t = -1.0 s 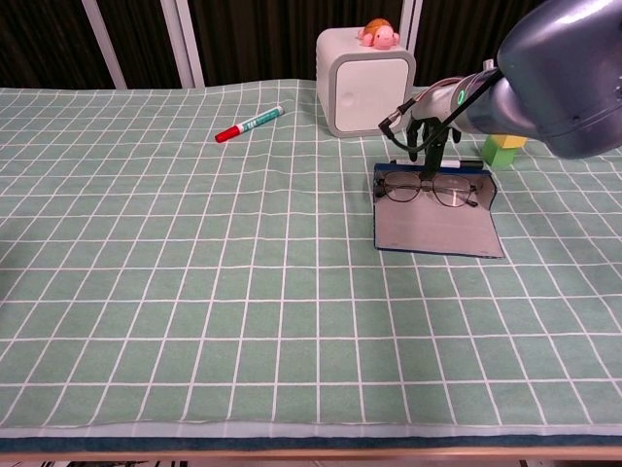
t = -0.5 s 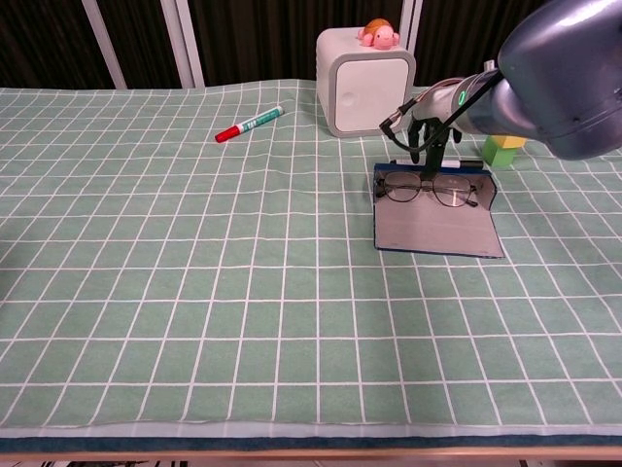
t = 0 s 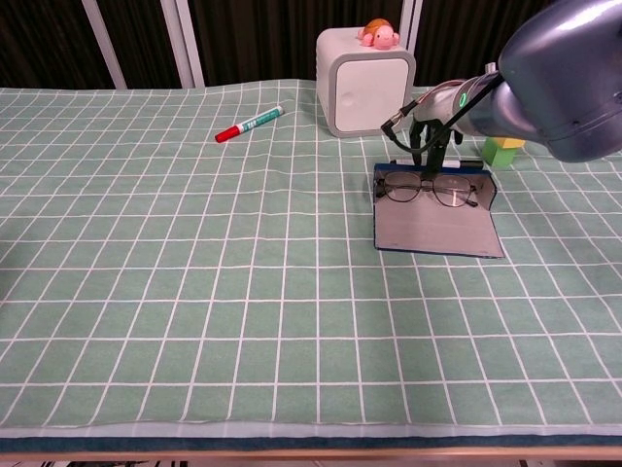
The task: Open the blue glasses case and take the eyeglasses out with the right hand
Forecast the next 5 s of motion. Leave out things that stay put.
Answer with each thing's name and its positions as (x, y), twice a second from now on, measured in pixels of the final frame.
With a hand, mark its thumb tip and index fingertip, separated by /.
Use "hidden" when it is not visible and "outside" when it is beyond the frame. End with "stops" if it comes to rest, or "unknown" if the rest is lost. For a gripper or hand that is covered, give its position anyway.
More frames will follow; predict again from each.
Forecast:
blue glasses case: (435, 210) (435, 210) (420, 208) (406, 196) (392, 191) (381, 196) (372, 200) (363, 190) (361, 165) (380, 125) (473, 108)
thin-framed eyeglasses: (427, 190) (427, 190) (418, 185) (406, 173) (389, 169) (376, 179) (371, 215) (368, 239) stops
right robot hand: (427, 179)/(418, 165) (427, 180)/(420, 168) (420, 175)/(413, 163) (409, 162)/(399, 150) (391, 156)/(383, 146) (375, 160)/(366, 149) (366, 164)/(355, 153) (358, 153)/(347, 141) (356, 125)/(345, 112) (380, 82)/(366, 68) (471, 62)/(466, 47)

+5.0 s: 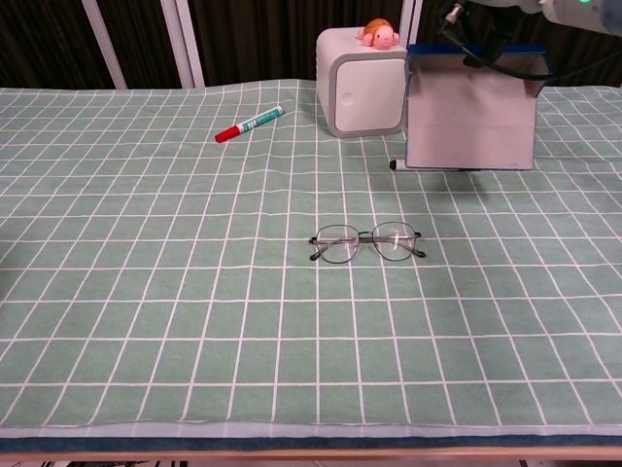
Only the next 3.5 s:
blue glasses case: (473, 108) (537, 135) (564, 170) (541, 182) stops
yellow block: hidden hidden hidden (530, 130) (546, 133) stops
right robot hand: (471, 62)/(466, 47) (531, 92)/(525, 81) (560, 129)/(552, 116) (566, 151)/(533, 121) (593, 94)/(564, 53) outside outside outside

